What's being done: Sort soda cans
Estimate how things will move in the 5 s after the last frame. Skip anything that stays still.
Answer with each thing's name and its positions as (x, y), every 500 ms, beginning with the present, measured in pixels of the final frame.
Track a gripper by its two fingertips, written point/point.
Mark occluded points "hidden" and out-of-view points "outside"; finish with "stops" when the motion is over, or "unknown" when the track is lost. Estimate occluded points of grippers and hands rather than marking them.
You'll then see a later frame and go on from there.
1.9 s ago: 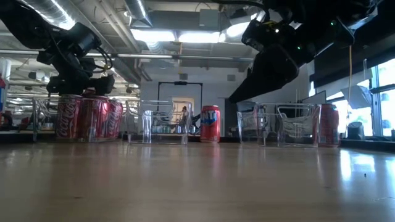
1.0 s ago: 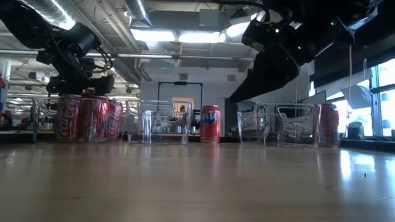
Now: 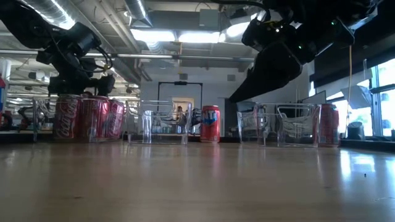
red Fanta can: (210, 124) (210, 124) (210, 124) (210, 124) (210, 124) (210, 124) (210, 124) (209, 119) (199, 95) (184, 92) (182, 113)
robot's left gripper: (84, 105)/(107, 105) (91, 89)/(112, 87) (130, 59)/(135, 46) (137, 50)/(137, 34) (137, 55)/(135, 40) stops
robot's right gripper: (230, 101)/(230, 102) (230, 100)/(230, 102) (229, 99)/(231, 103) (214, 71)/(225, 73) (213, 74)/(226, 79) (202, 99)/(215, 105) (201, 114)/(213, 117) (204, 112)/(214, 114) (192, 78)/(201, 82) (179, 81)/(189, 85) (177, 101)/(187, 103)

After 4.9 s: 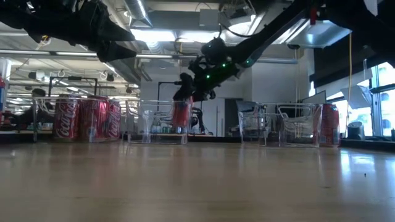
red Fanta can: (181, 111) (182, 119) stops
red Fanta can: (327, 125) (327, 125) (327, 125) (327, 125) (327, 125) (327, 125) (327, 125) (327, 125) (328, 125) (328, 125) (321, 111)
clear plastic bin: (159, 123) (160, 123) (166, 123) stops
robot's right gripper: (176, 98)/(186, 101) (177, 109)/(187, 111) (176, 109)/(188, 112) (180, 94)/(193, 98) (220, 54)/(233, 60) (277, 71)/(294, 67) (308, 100)/(327, 91) (315, 110)/(335, 103) (316, 118)/(336, 111) (320, 117)/(333, 111) (318, 105)/(332, 98)

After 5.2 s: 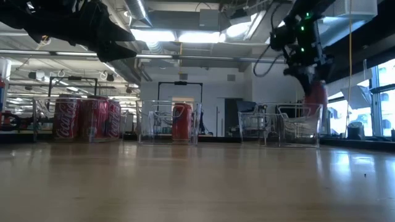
red Fanta can: (316, 101) (271, 73) (215, 55) (181, 78) (174, 84) (173, 85) (172, 86) (170, 95) (167, 106) (163, 116) (168, 119)
robot's left gripper: (137, 55)/(135, 40) (137, 55)/(135, 40) (137, 55)/(135, 40) (137, 55)/(135, 41) (137, 55)/(135, 41) (140, 71)/(148, 64) (144, 89)/(153, 89) (147, 95)/(155, 95) (140, 84)/(148, 84) stops
robot's right gripper: (310, 92)/(324, 87) (270, 63)/(284, 63) (217, 42)/(228, 47) (183, 68)/(193, 71) (176, 91)/(186, 93) (180, 79)/(189, 82) (177, 74)/(184, 77) (167, 66)/(175, 69) (168, 97)/(177, 96) (161, 103)/(171, 102) (160, 101)/(172, 99)

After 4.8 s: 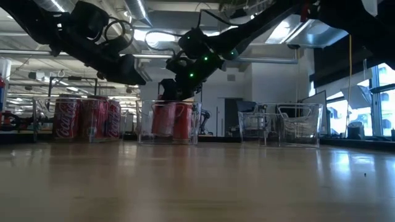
red Fanta can: (164, 117) (173, 121) stops
red Fanta can: hidden hidden hidden hidden hidden hidden hidden hidden hidden (394, 131) (353, 104)
robot's left gripper: (137, 84)/(146, 84) (137, 84)/(146, 84) (137, 85)/(145, 85) (136, 86)/(145, 86) (138, 85)/(146, 85) (138, 85)/(146, 85) (139, 83)/(147, 83) (139, 83)/(147, 83) (140, 83)/(148, 83) (144, 83)/(150, 81) (150, 80)/(153, 76)
robot's right gripper: (160, 104)/(172, 101) (160, 101)/(173, 99) (183, 52)/(192, 55) (268, 36)/(276, 44) (354, 76)/(353, 77) outside outside outside outside outside (366, 85)/(359, 90)

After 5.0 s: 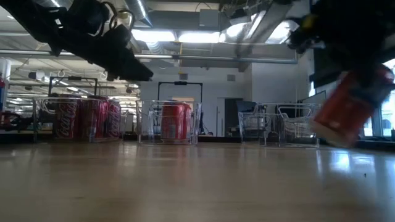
red Fanta can: (353, 104) (267, 100) (241, 93) (245, 99) (248, 112) (245, 115) stops
robot's left gripper: (150, 80)/(153, 76) (167, 84)/(166, 75) (194, 101)/(193, 92) (216, 111)/(218, 105) (227, 132)/(231, 130) (219, 139)/(223, 138) (210, 132)/(212, 130) (205, 138)/(205, 137) (178, 88)/(176, 82) (162, 70)/(159, 60) (161, 73)/(158, 63)
robot's right gripper: (366, 85)/(359, 90) (279, 84)/(280, 94) (255, 79)/(258, 90) (257, 82)/(259, 91) (249, 97)/(252, 101) (237, 93)/(240, 97) (242, 87)/(243, 97) (259, 54)/(255, 68) (254, 50)/(255, 68) (246, 49)/(248, 70) (236, 73)/(238, 88)

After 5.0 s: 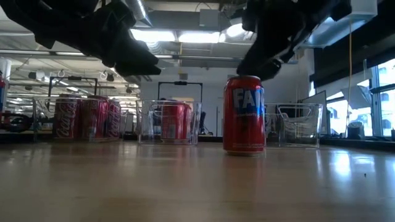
red Fanta can: (244, 116) (244, 116) (244, 116) (231, 94) (209, 58) (196, 67) (189, 100) (190, 115) (190, 116) (191, 117) (191, 119)
robot's left gripper: (161, 73)/(158, 63) (160, 74)/(157, 65) (160, 74)/(157, 65) (160, 75)/(157, 66) (151, 43)/(148, 31) (141, 47)/(140, 37) stops
robot's right gripper: (236, 73)/(238, 88) (233, 80)/(234, 97) (235, 85)/(235, 101) (229, 98)/(229, 108) (196, 44)/(201, 52) (186, 60)/(194, 66) (179, 89)/(187, 94) (180, 104)/(188, 109) (180, 107)/(190, 111) (181, 109)/(192, 114) (183, 120)/(194, 122)

